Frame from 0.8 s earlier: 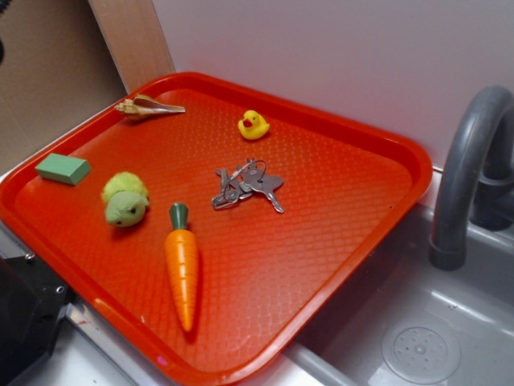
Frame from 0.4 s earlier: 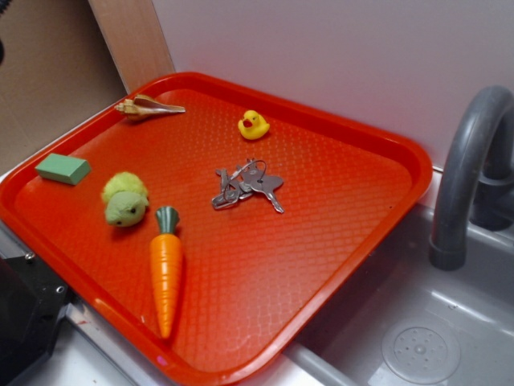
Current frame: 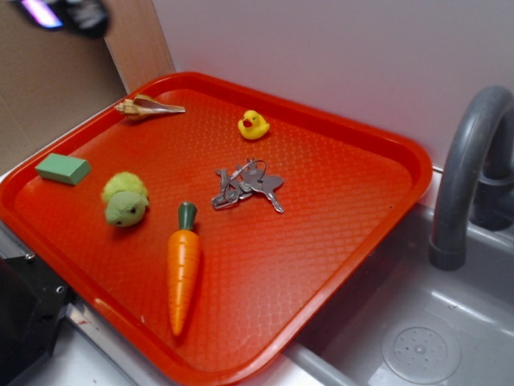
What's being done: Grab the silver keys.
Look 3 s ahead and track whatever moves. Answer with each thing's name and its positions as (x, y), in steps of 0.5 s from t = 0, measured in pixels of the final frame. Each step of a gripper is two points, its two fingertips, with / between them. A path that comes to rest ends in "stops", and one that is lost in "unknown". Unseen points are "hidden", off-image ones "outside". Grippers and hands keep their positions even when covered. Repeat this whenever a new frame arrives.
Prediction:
orange toy carrot: (184, 267) (165, 270) (168, 269) (170, 268) (173, 268) stops
robot's right gripper: (73, 26)/(107, 31) (183, 56)/(222, 65) (184, 89)/(220, 108) (180, 162)/(209, 200) (219, 170)/(254, 207) (249, 173)/(278, 198) (249, 180)/(261, 191)

